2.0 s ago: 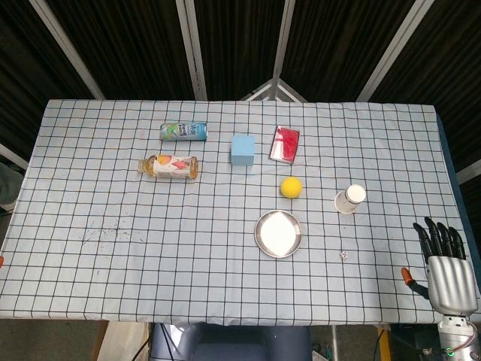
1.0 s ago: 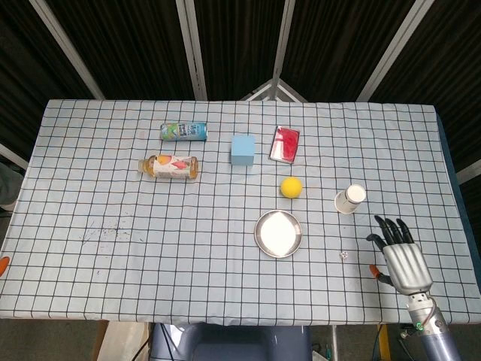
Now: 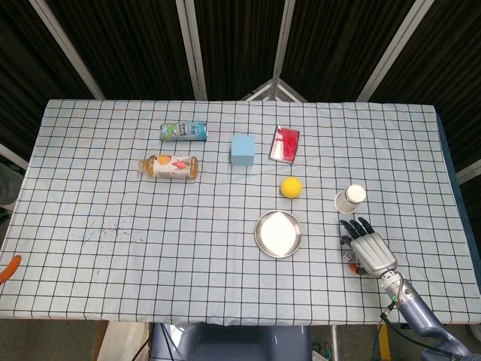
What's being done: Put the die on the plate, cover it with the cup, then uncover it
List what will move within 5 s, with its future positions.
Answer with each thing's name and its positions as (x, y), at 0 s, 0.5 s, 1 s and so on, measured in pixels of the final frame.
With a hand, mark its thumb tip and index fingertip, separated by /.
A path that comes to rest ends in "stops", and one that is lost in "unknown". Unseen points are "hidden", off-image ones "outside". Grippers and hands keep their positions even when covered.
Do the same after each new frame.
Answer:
small white die: (346, 256) (346, 256) (347, 256) (347, 256) (348, 255) (349, 253) (351, 253) (355, 253) stops
left robot hand: (19, 256)/(4, 217) (24, 256)/(15, 217) (25, 256)/(17, 217) (26, 256)/(18, 217) (28, 256)/(20, 217) (29, 256)/(22, 217) (31, 256)/(24, 217) (32, 257)/(26, 218) (33, 257)/(28, 219) stops
right robot hand: (350, 264)/(341, 243) (350, 265)/(343, 247) (352, 262)/(346, 248) (351, 262)/(346, 250) (348, 259)/(344, 249) (347, 256)/(345, 249) (349, 255)/(348, 249) (354, 256)/(351, 246) (358, 257)/(352, 242) (359, 257)/(355, 243) (359, 257)/(357, 247)

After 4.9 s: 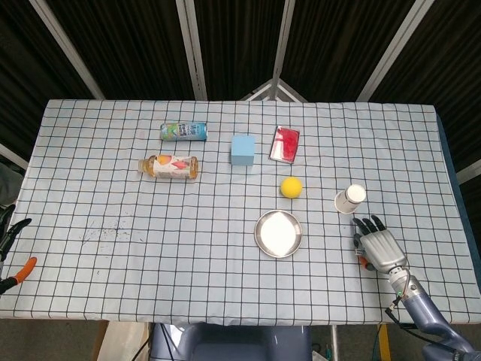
small white die: (359, 253) (358, 253) (356, 253) (338, 246) (291, 235) (278, 234) stops
left robot hand: (35, 258)/(32, 220) (37, 258)/(34, 220) (37, 258)/(34, 220) (34, 257)/(31, 219) (29, 255)/(24, 216) (26, 254)/(20, 215) (27, 255)/(21, 216) (28, 255)/(23, 216) stops
right robot hand: (359, 257)/(357, 247) (358, 257)/(356, 249) (355, 256)/(354, 248) (337, 250)/(336, 242) (291, 240)/(290, 231) (281, 236)/(278, 224) (294, 224)/(287, 191) (319, 209)/(312, 165) (347, 206)/(343, 175) (355, 207)/(351, 179) (353, 207)/(350, 181)

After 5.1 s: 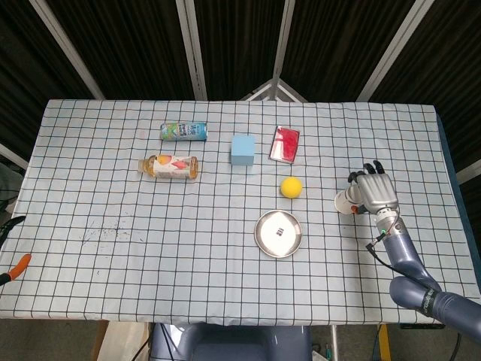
white paper cup: (349, 199) (349, 199) (349, 199) (348, 199) (335, 204) (313, 215) (291, 228) (281, 233) (277, 231) (277, 220) (285, 217)
round metal plate: (278, 234) (278, 234) (278, 234) (278, 234) (278, 234) (278, 234) (278, 234) (278, 234) (277, 234) (277, 230) (280, 224)
right robot hand: (352, 208)/(349, 181) (354, 208)/(351, 183) (355, 208)/(352, 184) (354, 208)/(352, 185) (343, 212)/(339, 189) (321, 223)/(312, 199) (296, 235)/(283, 211) (286, 239)/(271, 216) (282, 237)/(265, 215) (284, 227)/(268, 204) (292, 223)/(277, 200)

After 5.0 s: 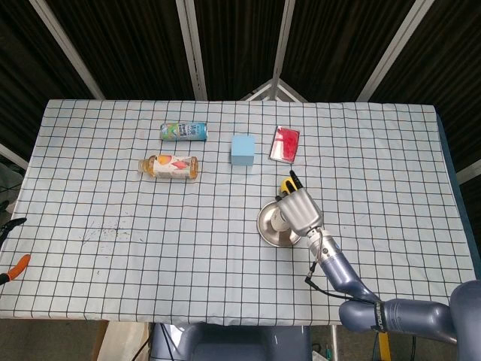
white paper cup: (285, 217) (276, 236) (271, 235) (276, 226) (284, 227) (283, 234) (274, 241) (271, 229) (283, 229) (280, 250) (272, 242)
round metal plate: (280, 224) (280, 229) (278, 232) (279, 232) (284, 229) (283, 234) (276, 242) (274, 239) (283, 236) (281, 250) (277, 255)
right robot hand: (292, 223)/(277, 200) (280, 243)/(263, 223) (277, 240)/(260, 220) (281, 233)/(265, 211) (289, 234)/(273, 211) (288, 241)/(270, 218) (278, 251)/(260, 226) (277, 238)/(261, 214) (290, 236)/(274, 212) (286, 259)/(269, 235) (280, 252)/(265, 229)

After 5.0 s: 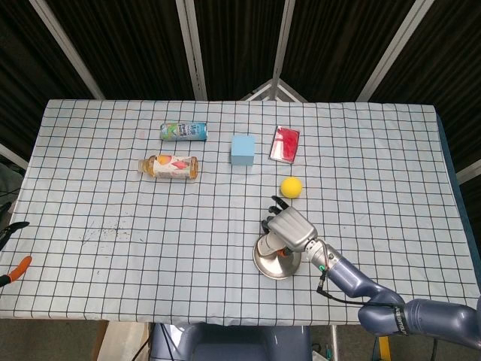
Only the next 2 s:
white paper cup: (272, 242) (306, 216) (331, 205) (330, 209) (330, 205)
right robot hand: (280, 252)/(265, 229) (311, 226)/(300, 202) (335, 215)/(324, 190) (335, 219)/(326, 194) (340, 218)/(324, 180)

